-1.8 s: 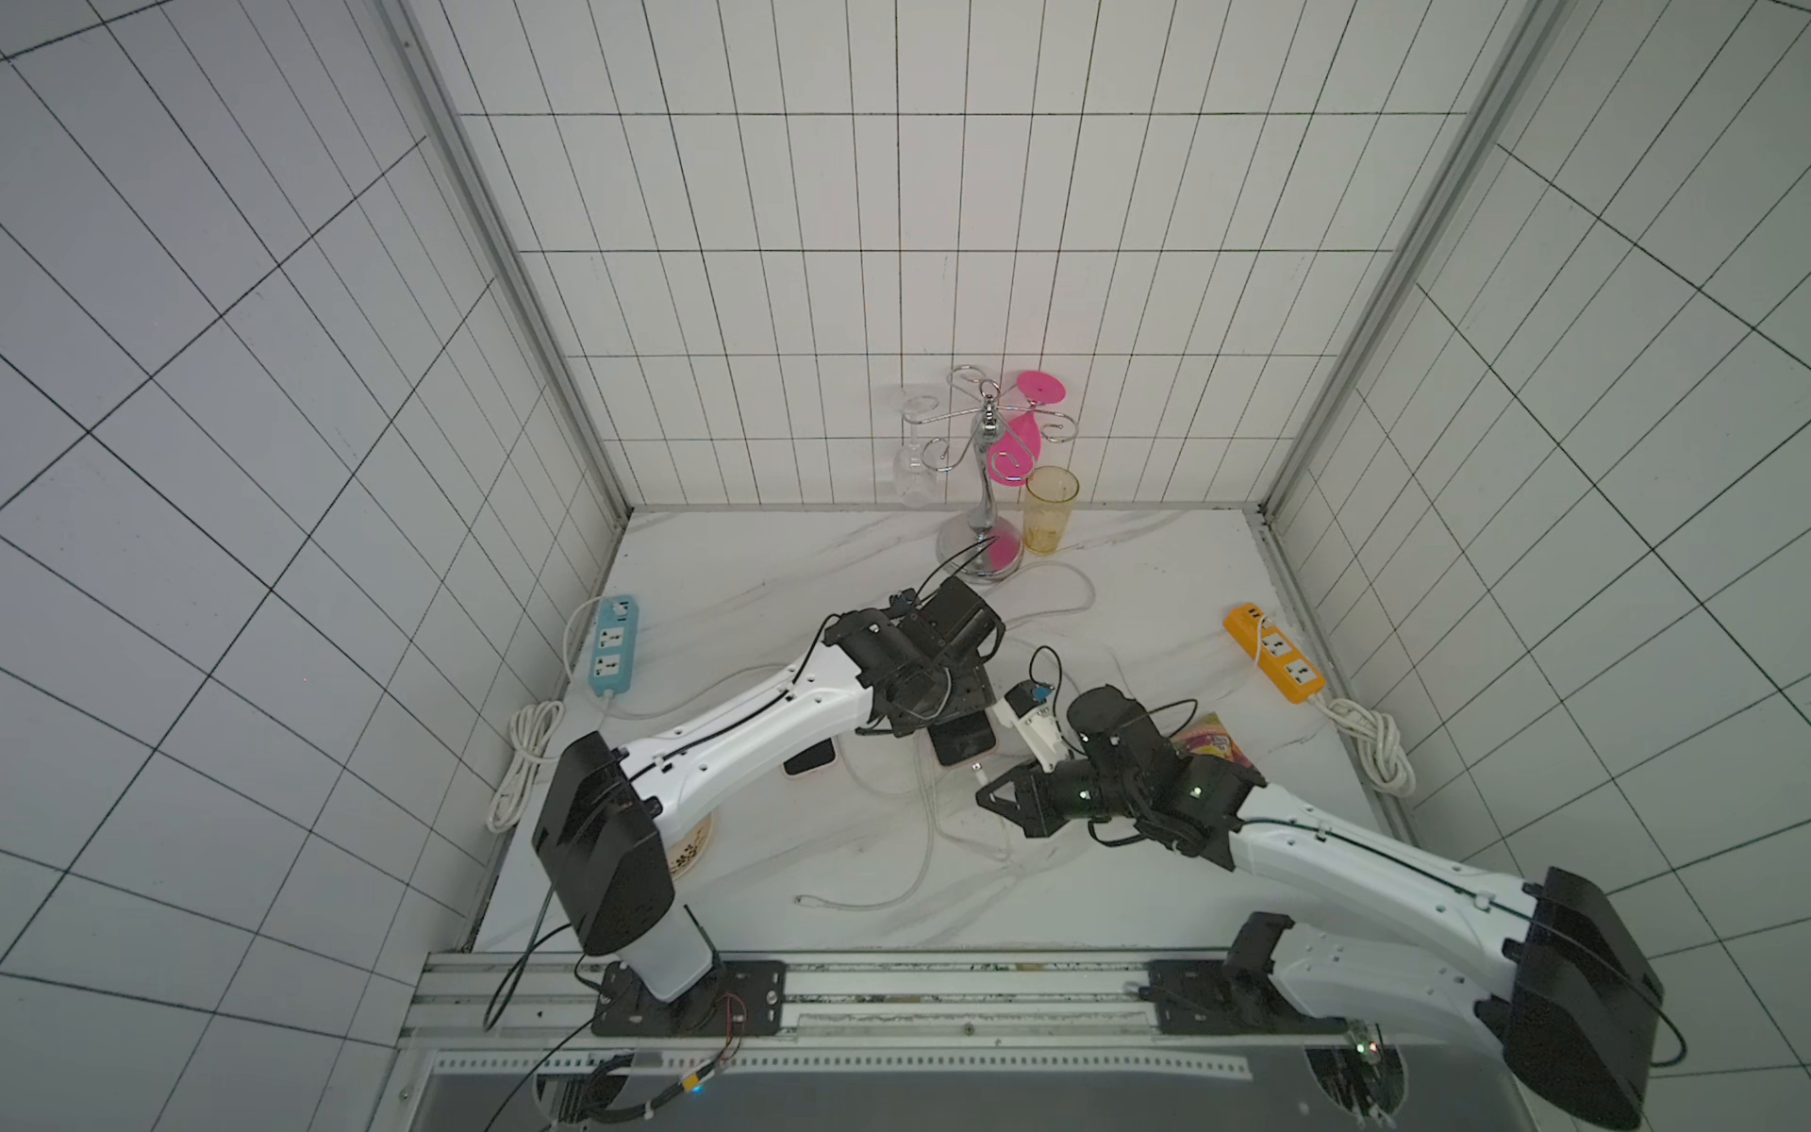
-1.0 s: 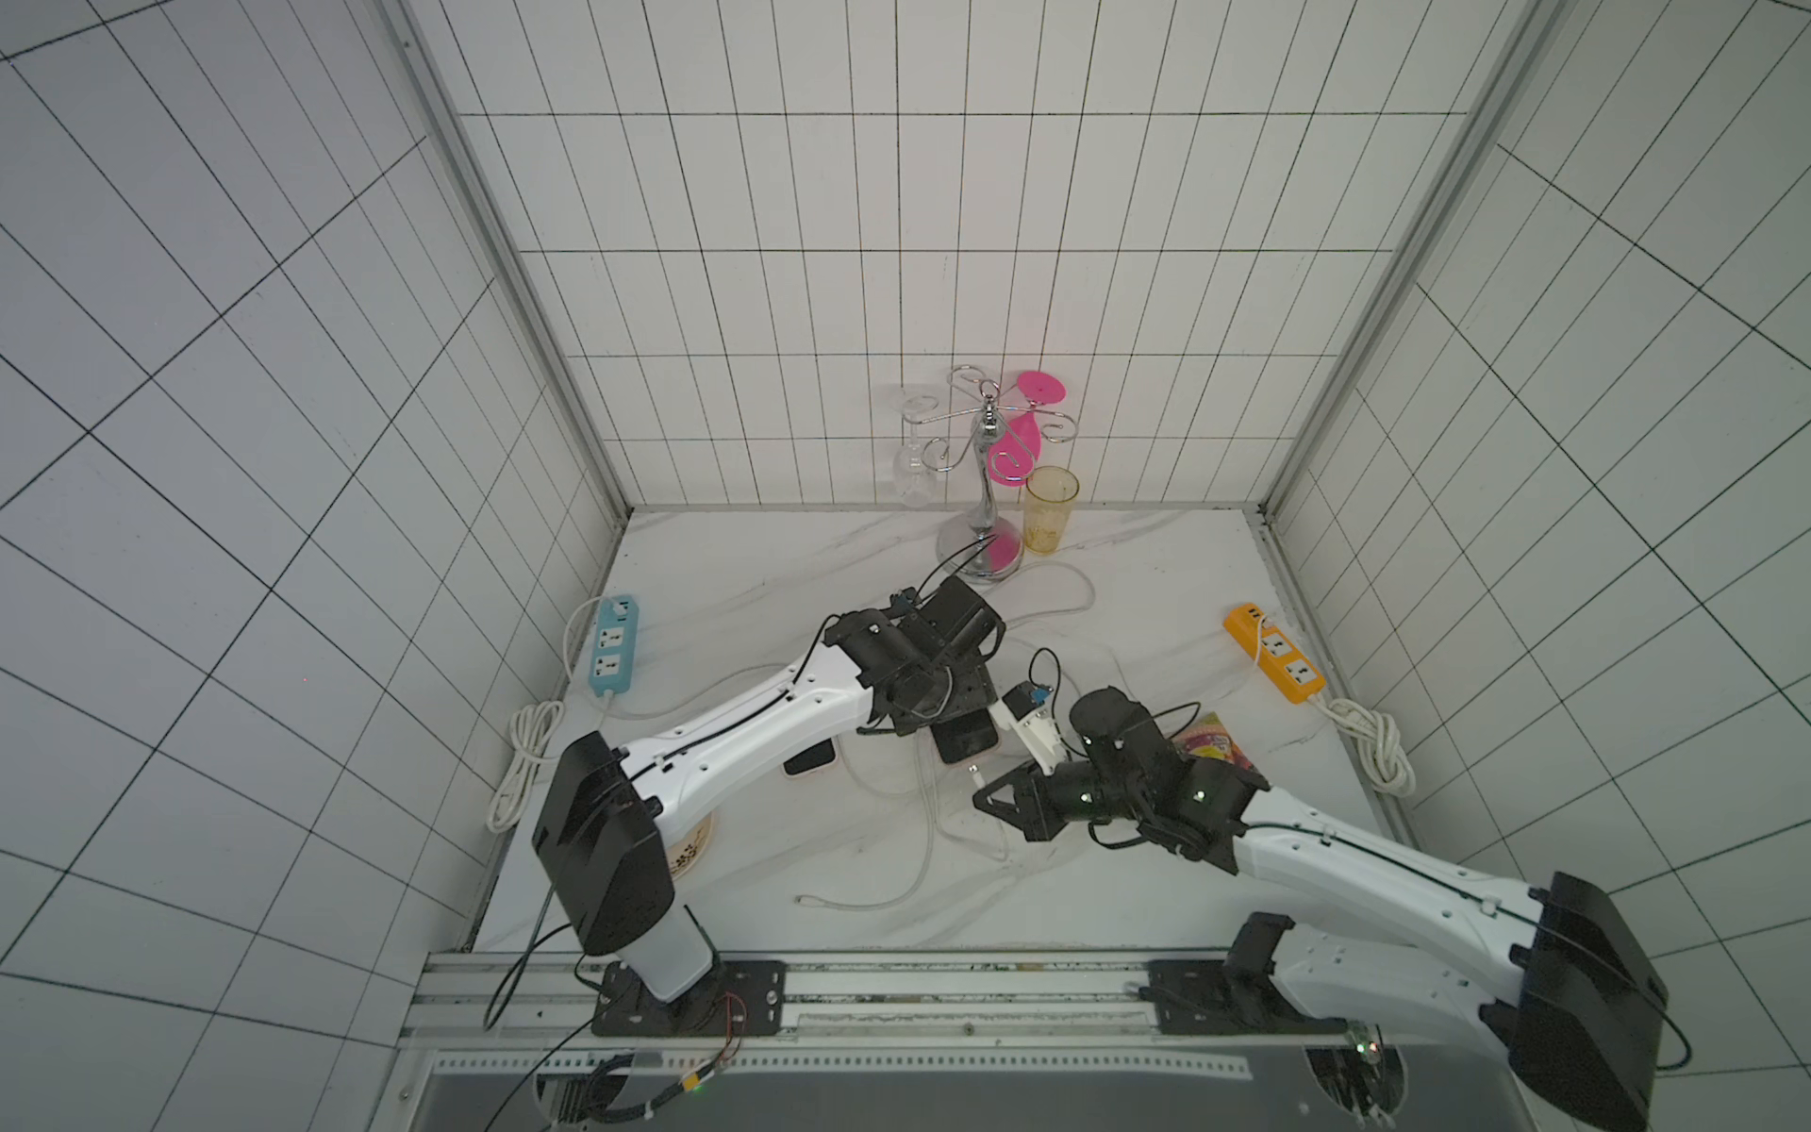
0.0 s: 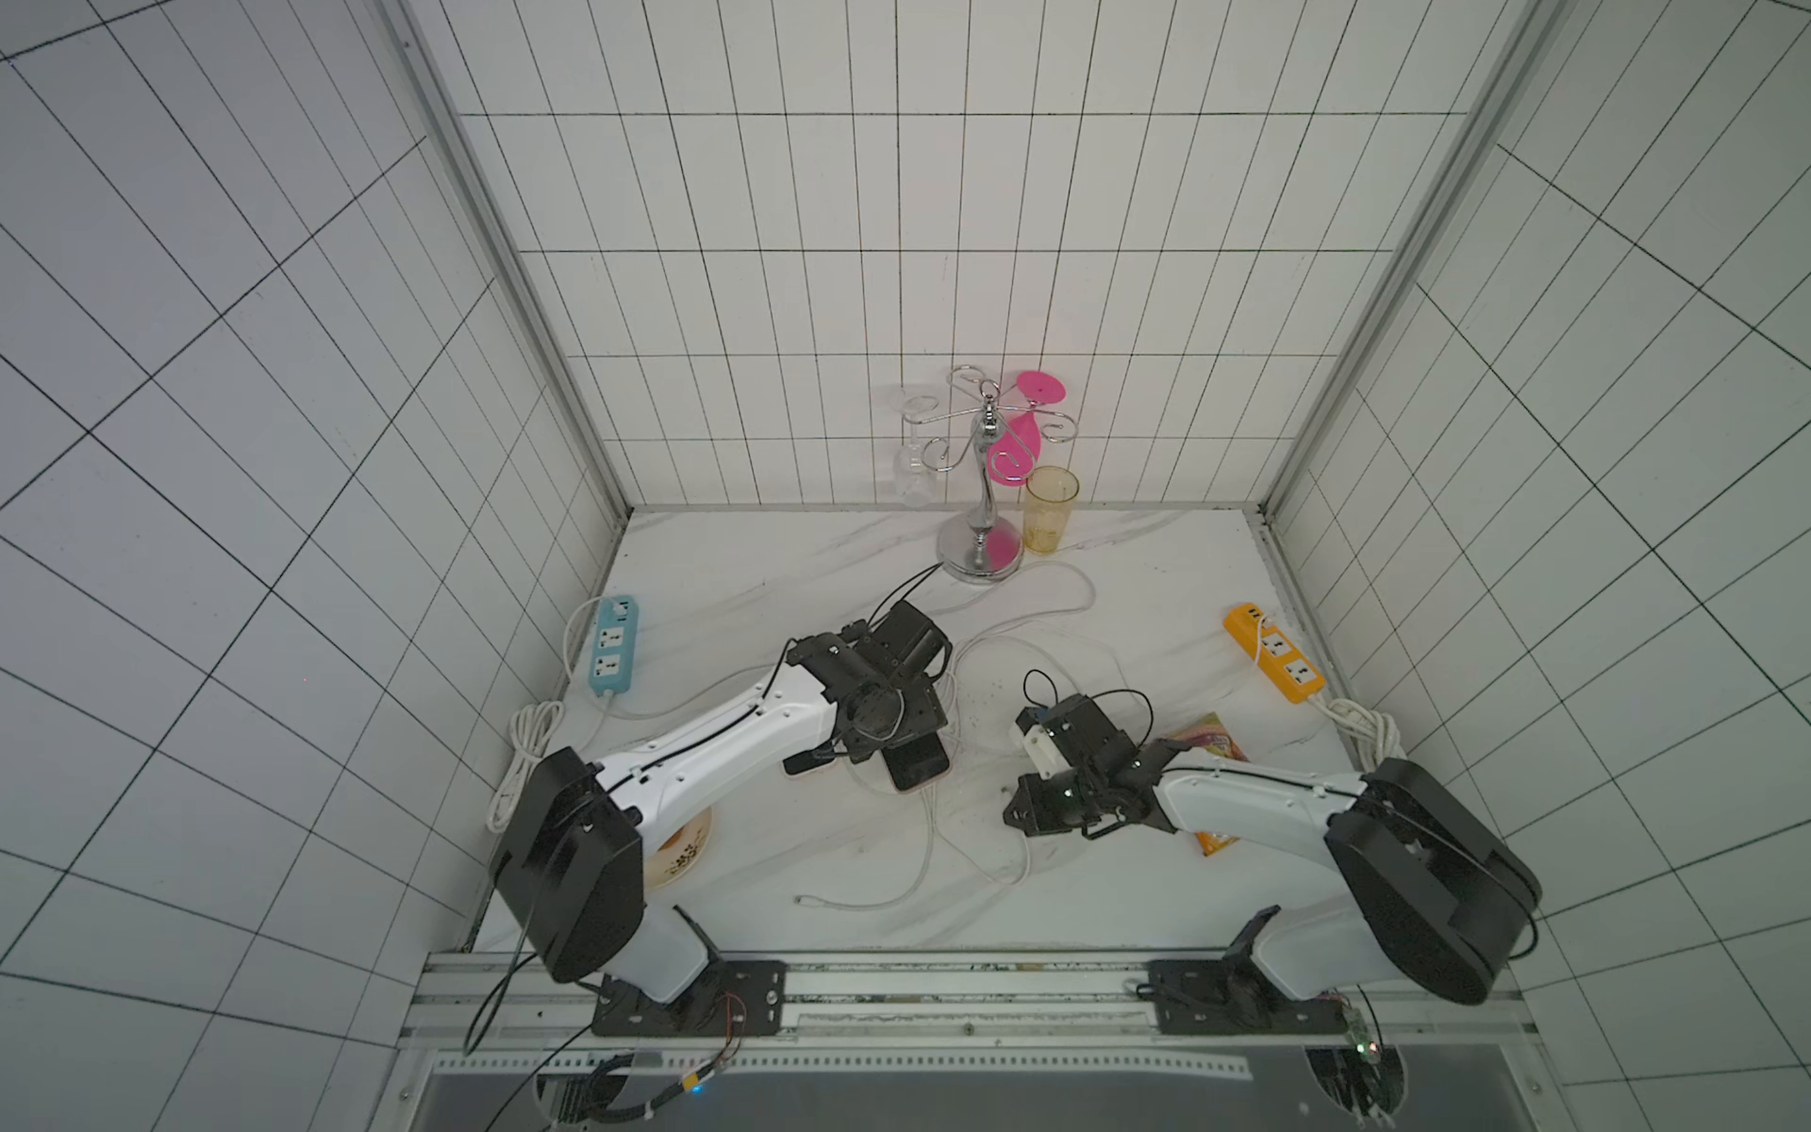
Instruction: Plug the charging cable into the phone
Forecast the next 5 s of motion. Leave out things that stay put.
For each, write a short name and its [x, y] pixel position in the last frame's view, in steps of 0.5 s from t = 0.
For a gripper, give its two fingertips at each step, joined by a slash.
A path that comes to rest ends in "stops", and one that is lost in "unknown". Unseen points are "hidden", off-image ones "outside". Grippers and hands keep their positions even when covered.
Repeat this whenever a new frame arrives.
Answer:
black phone with pink edge: [905, 741] [905, 743] [905, 744] [905, 744] [905, 744] [915, 727] [929, 721] [934, 722] stops
robot's left gripper: [879, 739]/[931, 717] [880, 741]/[932, 719] [880, 744]/[931, 722] [880, 745]/[932, 722] [881, 745]/[933, 723] [893, 719]/[944, 694] [907, 718]/[958, 692] [910, 718]/[961, 692] stops
robot's right gripper: [1005, 817]/[1007, 817] [991, 791]/[999, 792] [992, 784]/[999, 785] [993, 780]/[997, 780] [1007, 771]/[1009, 771] [1003, 781]/[1005, 779] [972, 795]/[974, 793] [958, 792]/[960, 791] [959, 788]/[961, 786] [965, 776]/[967, 775] [969, 771]/[971, 770]

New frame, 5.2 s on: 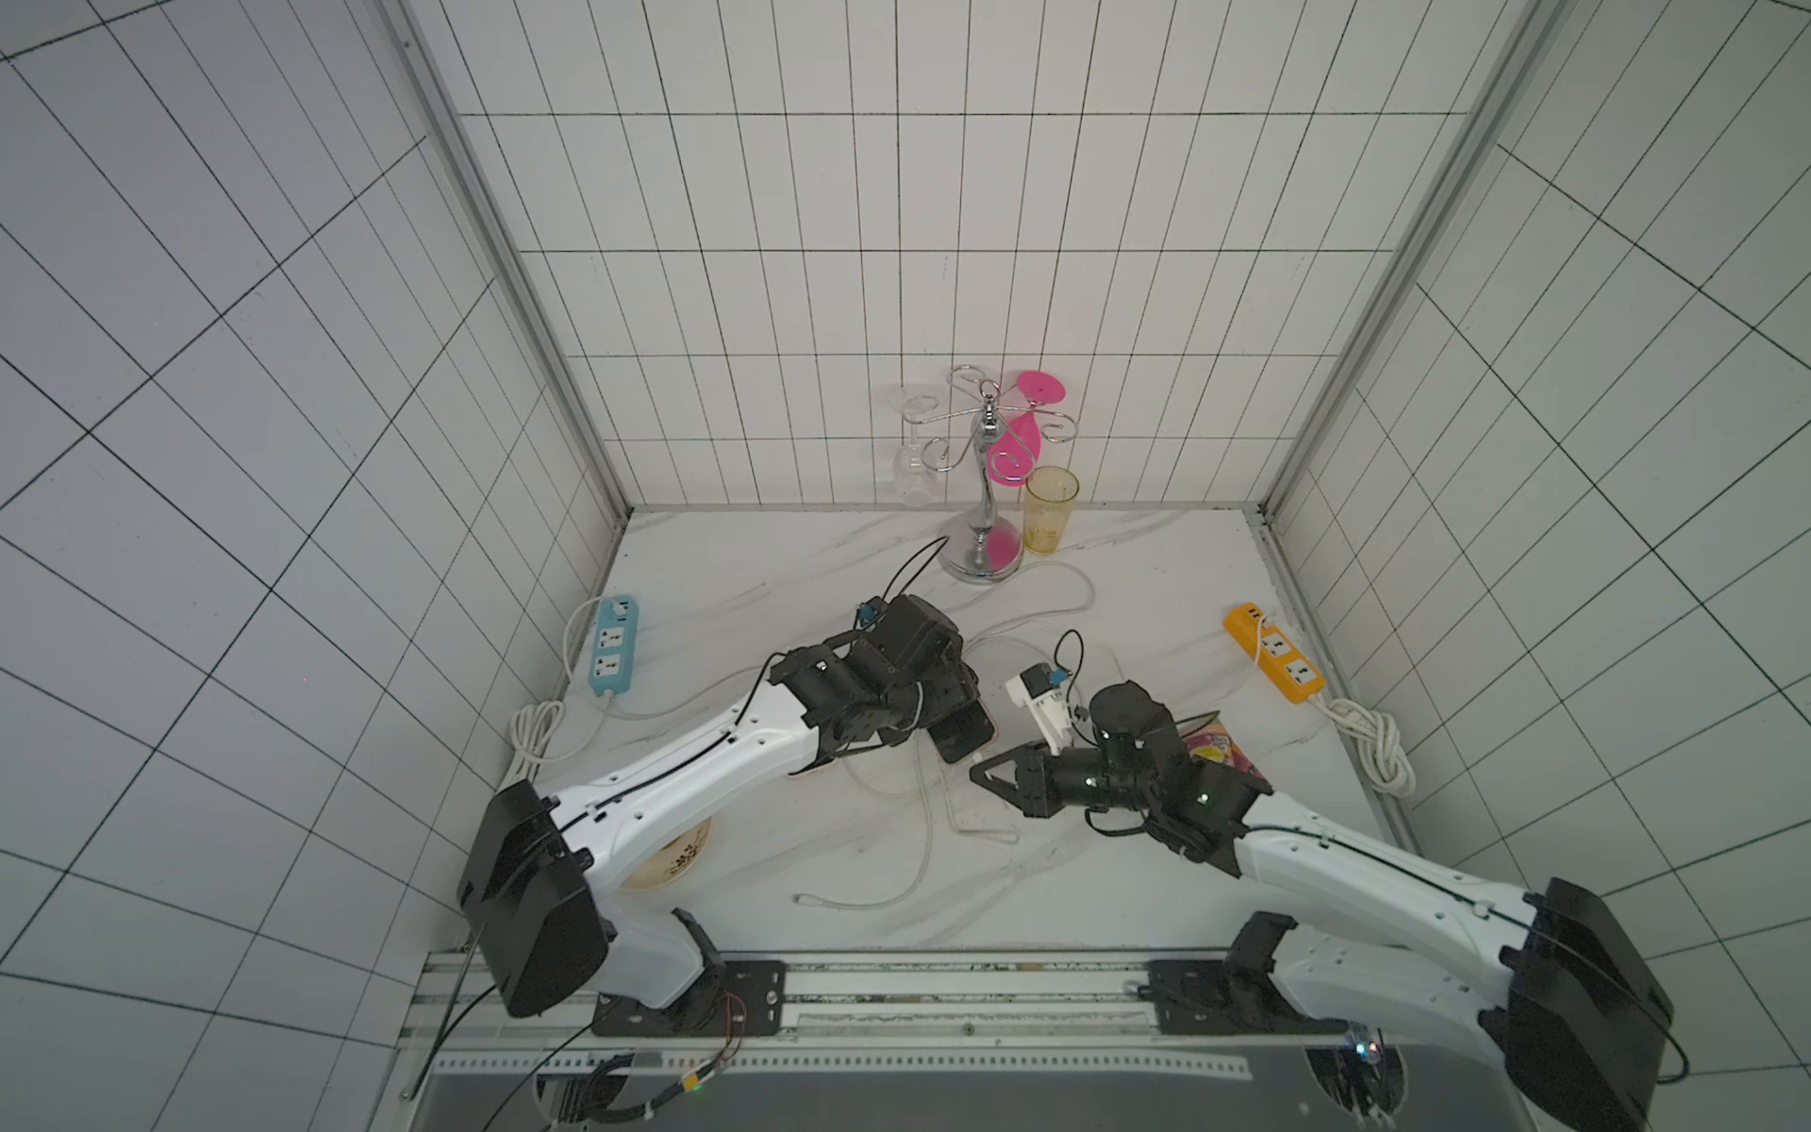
black phone with pink edge: [945, 713] [951, 715] [965, 717] [988, 719] stops
robot's left gripper: [925, 711]/[973, 683] [933, 718]/[980, 689] [951, 713]/[998, 691] [955, 724]/[1018, 707] [859, 684]/[928, 651] [718, 797]/[775, 741] [714, 811]/[771, 754] [721, 811]/[778, 754] [762, 781]/[803, 731] [868, 753]/[898, 727] [894, 744]/[913, 731]
robot's right gripper: [971, 769]/[973, 768] [979, 756]/[994, 750] [1034, 771]/[1059, 761] [1040, 779]/[1067, 770] [993, 813]/[1019, 793] [842, 933]/[861, 881] [829, 933]/[843, 891] [836, 901]/[840, 891] [879, 836]/[880, 835] [938, 778]/[939, 777] [933, 793]/[934, 792]

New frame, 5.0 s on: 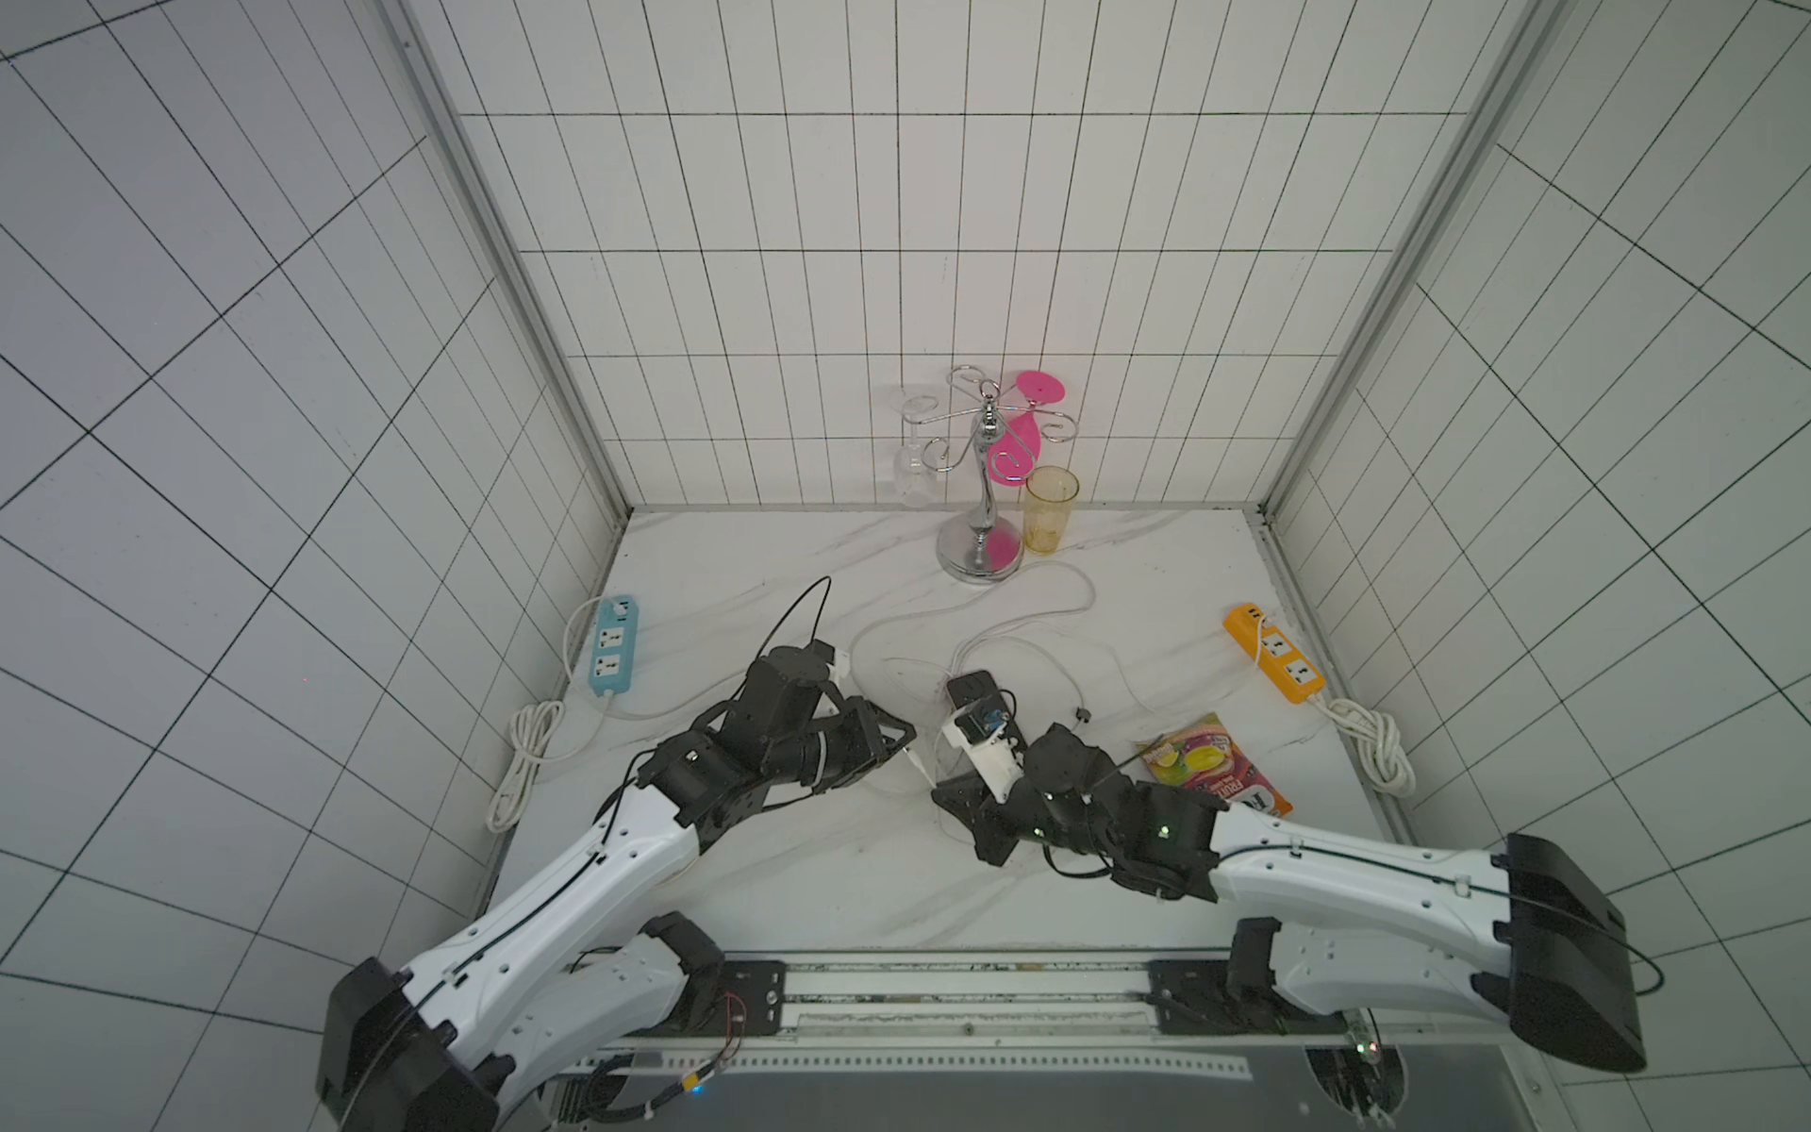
robot's right gripper: [933, 794]/[934, 793] [933, 797]/[934, 796] [934, 800]/[934, 799] [934, 800]/[934, 799] [930, 798]/[930, 797] [929, 798]/[930, 797] [929, 799]/[930, 798] [922, 812]/[940, 788] [925, 779]/[935, 751] [913, 798]/[916, 781] [911, 781]/[913, 771]

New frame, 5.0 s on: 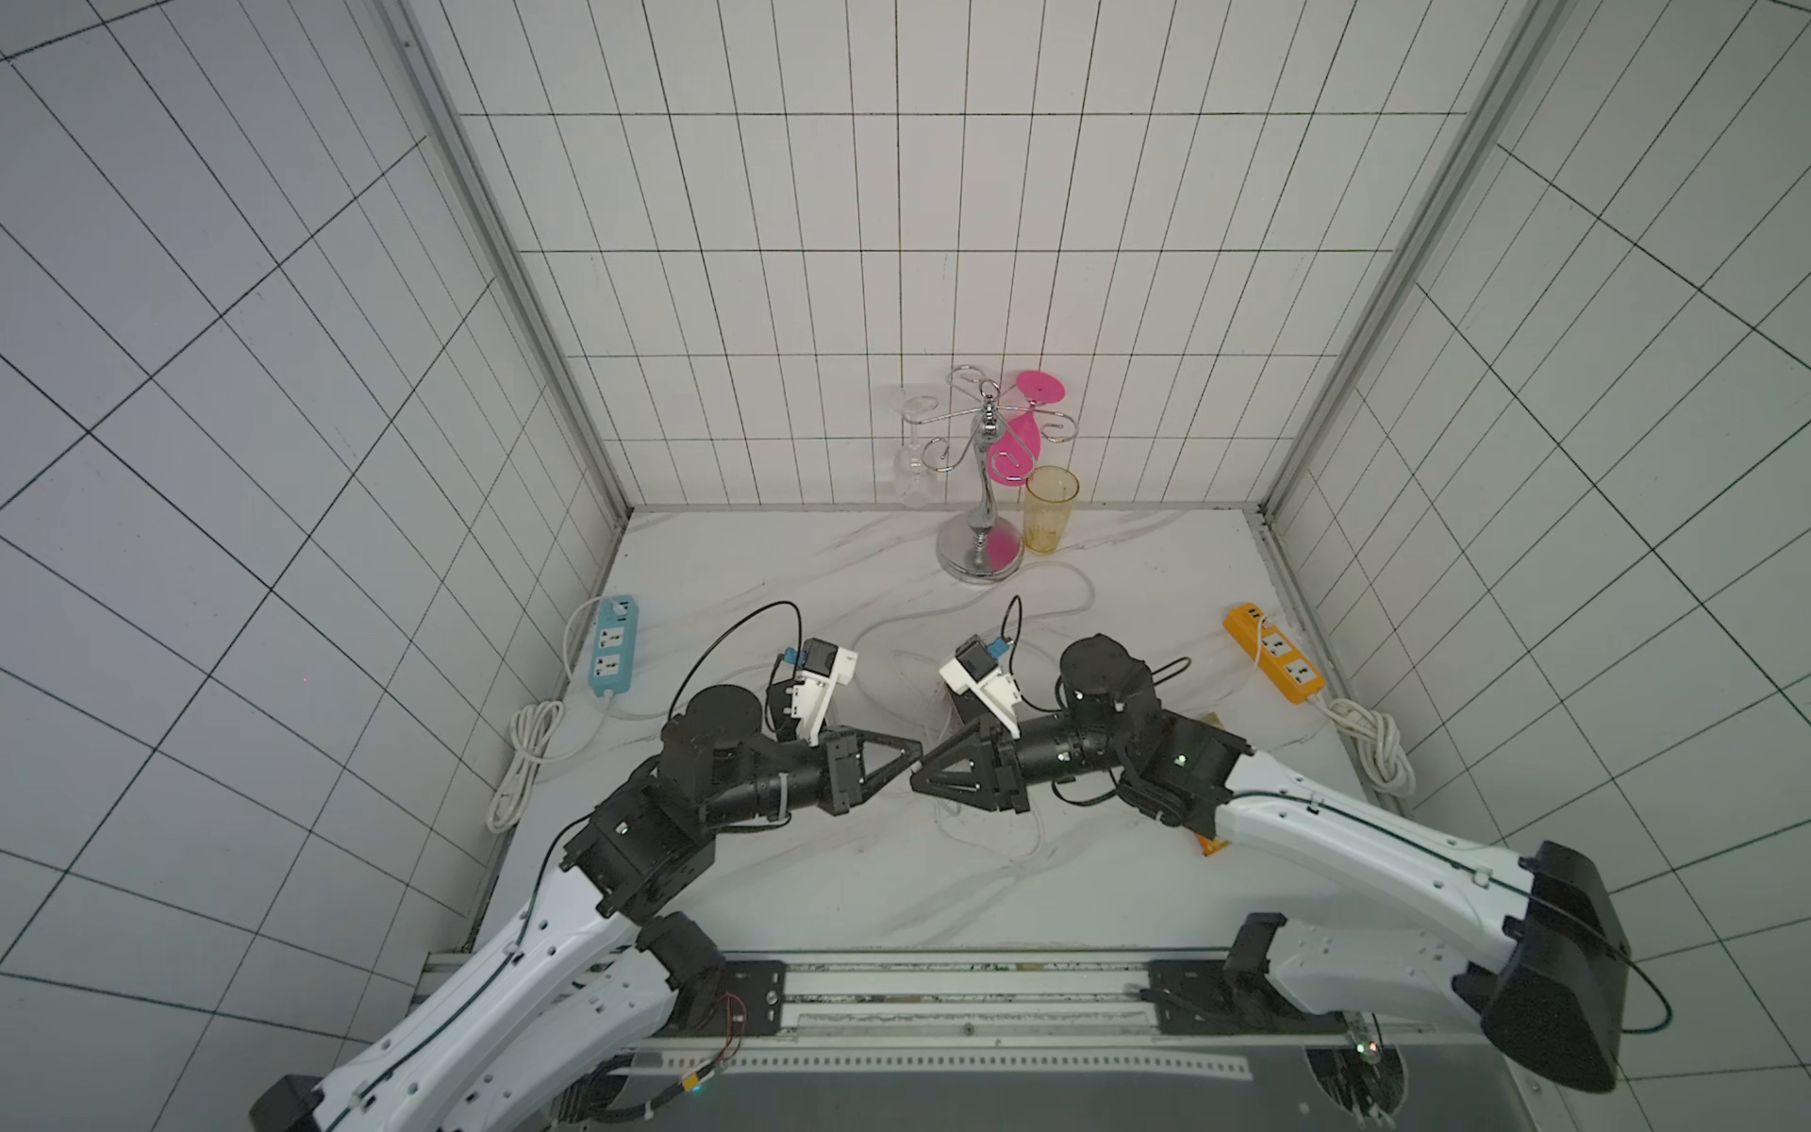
black phone with white edge: [801, 722] [801, 722] [801, 722] [801, 722] [801, 722] [801, 722] [799, 723] [821, 713] [903, 739] stops
robot's left gripper: [917, 748]/[919, 748] [915, 748]/[917, 748] [805, 720]/[861, 689] [765, 766]/[829, 725] [773, 749]/[835, 718] [767, 744]/[828, 720] [773, 735]/[824, 716] [797, 715]/[846, 696] [874, 728]/[927, 707] stops
robot's right gripper: [911, 781]/[913, 771] [911, 774]/[911, 772] [928, 778]/[929, 776] [940, 786]/[941, 784] [951, 788]/[952, 787] [958, 794]/[959, 792] [961, 798]/[963, 796] [960, 810]/[961, 809] [942, 819]/[944, 817] [936, 806]/[938, 805] [931, 804]/[933, 802]

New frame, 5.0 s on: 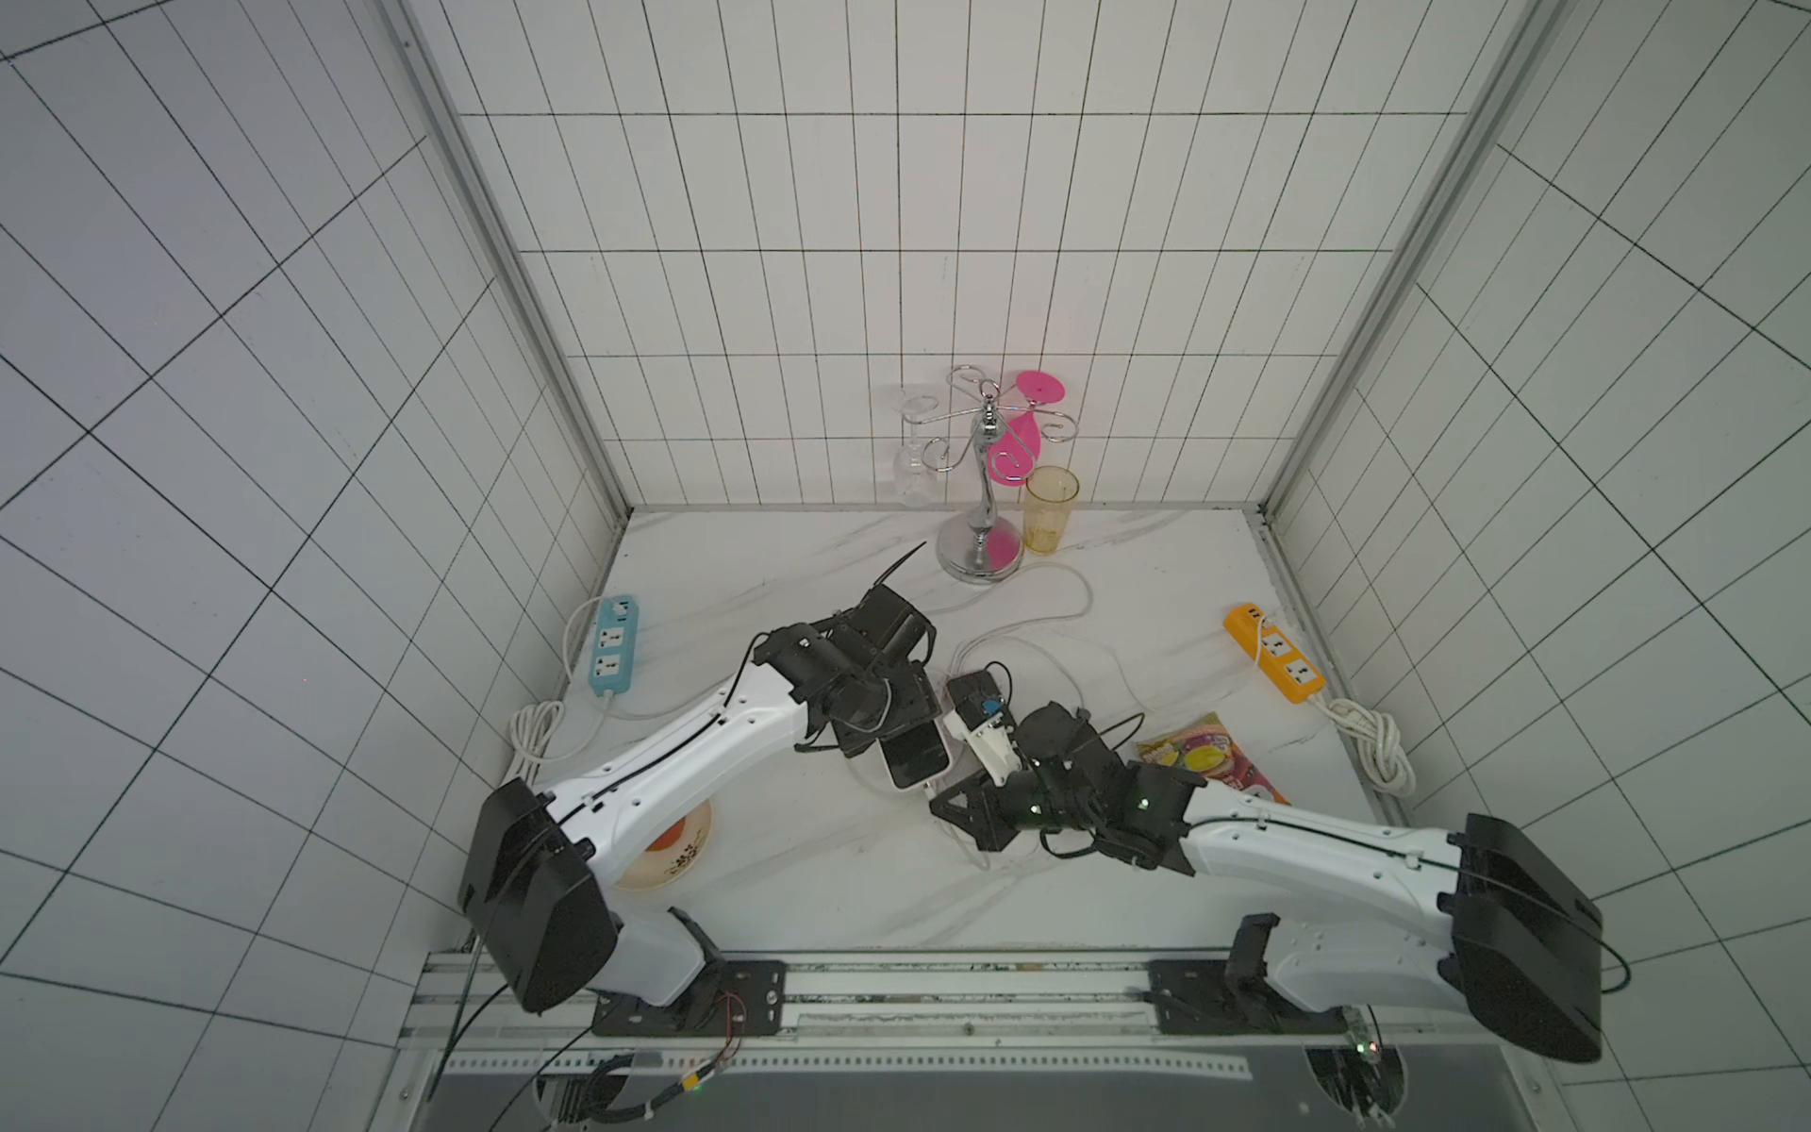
black phone with white edge: [905, 739] [908, 733] [905, 736] [908, 739] [918, 731] [925, 730] [931, 730] [931, 736] [886, 772] stops
robot's left gripper: [879, 733]/[930, 707] [882, 728]/[931, 701] [882, 735]/[930, 706] [885, 737]/[932, 708] [897, 732]/[942, 702] [904, 732]/[948, 702] [909, 730]/[953, 700] [905, 738]/[948, 708] [857, 784]/[903, 759] [841, 761]/[907, 736] [699, 665]/[779, 646]
robot's right gripper: [931, 804]/[933, 802] [935, 796]/[936, 794] [936, 798]/[938, 797] [938, 798]/[940, 797] [951, 792]/[953, 791] [960, 788]/[962, 787] [964, 783]/[966, 782] [962, 780]/[970, 776] [994, 759]/[1014, 746] [1007, 765]/[1038, 747] [1129, 656]/[1203, 665]

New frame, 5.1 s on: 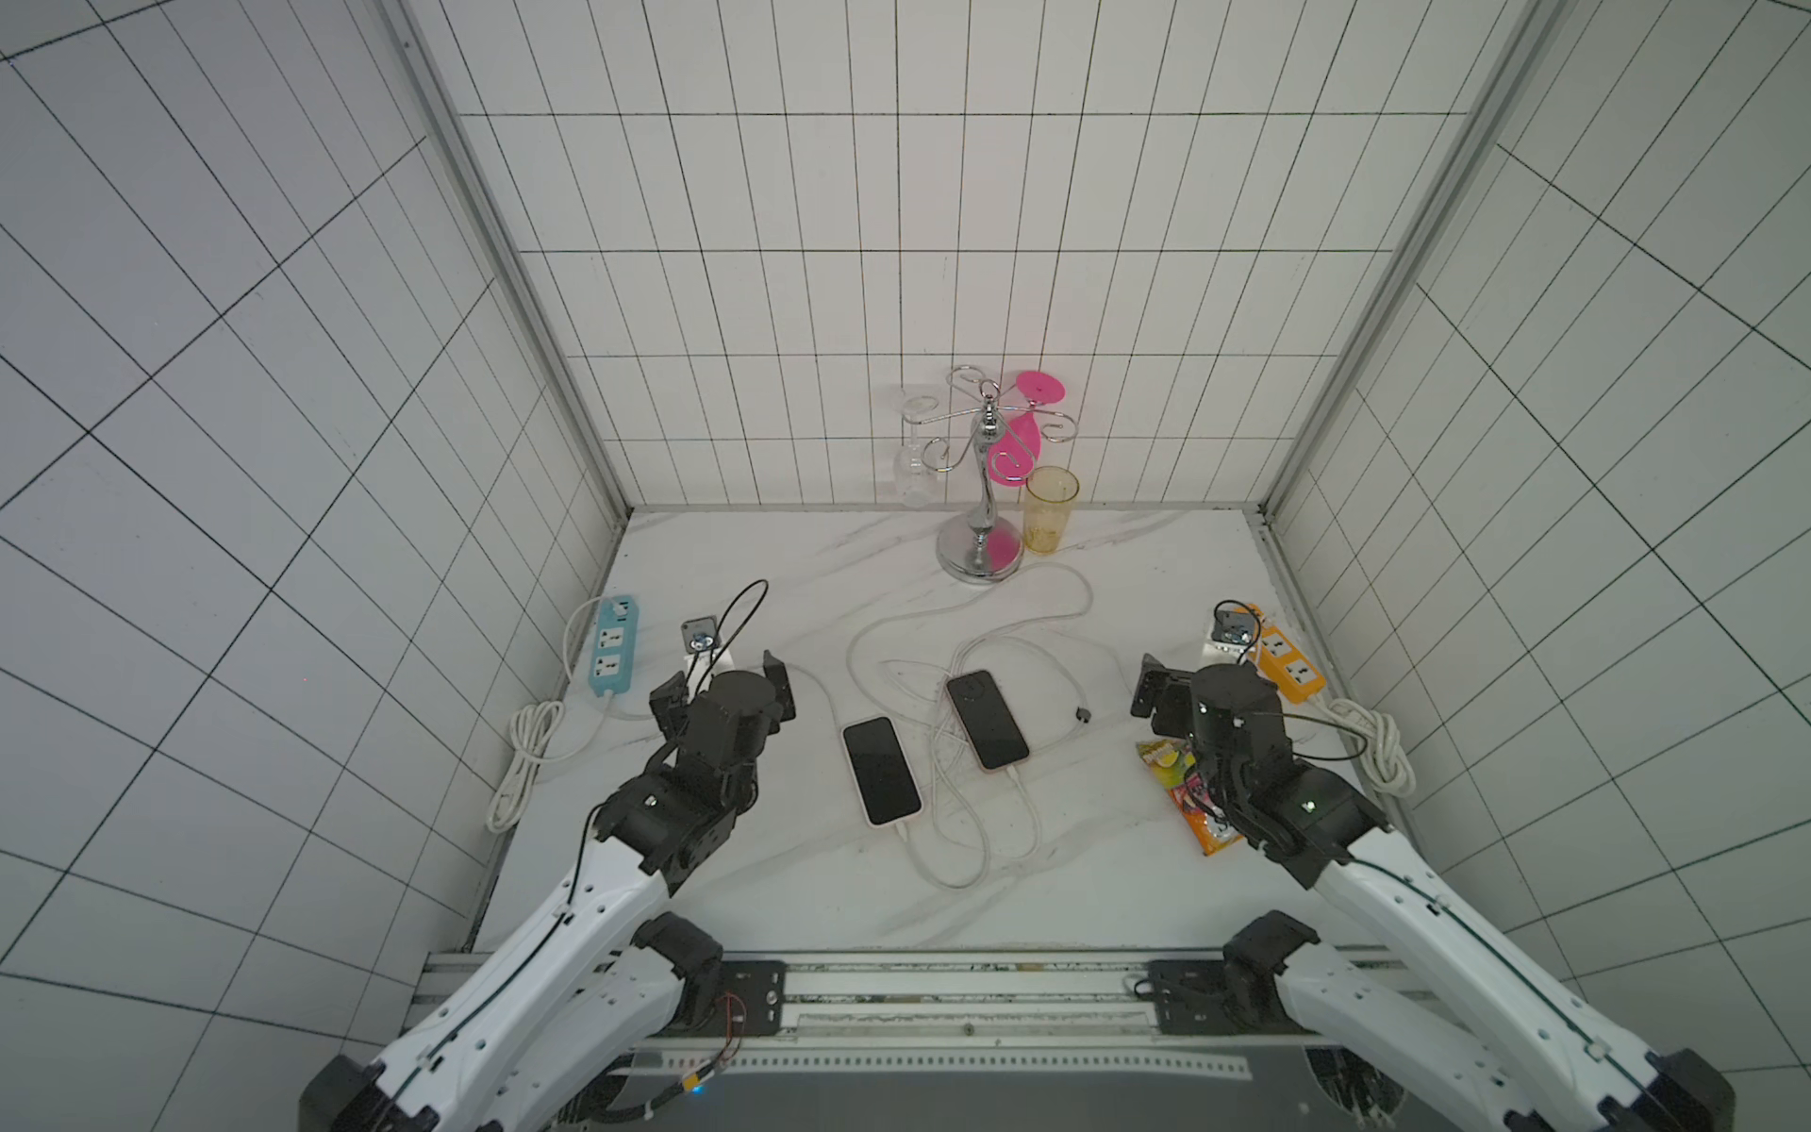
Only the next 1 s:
robot's left gripper: [684, 676]/[764, 658] [669, 687]/[735, 668] [667, 645]/[734, 626]
robot's right gripper: [1148, 658]/[1226, 669] [1216, 696]/[1288, 714] [1213, 651]/[1275, 667]

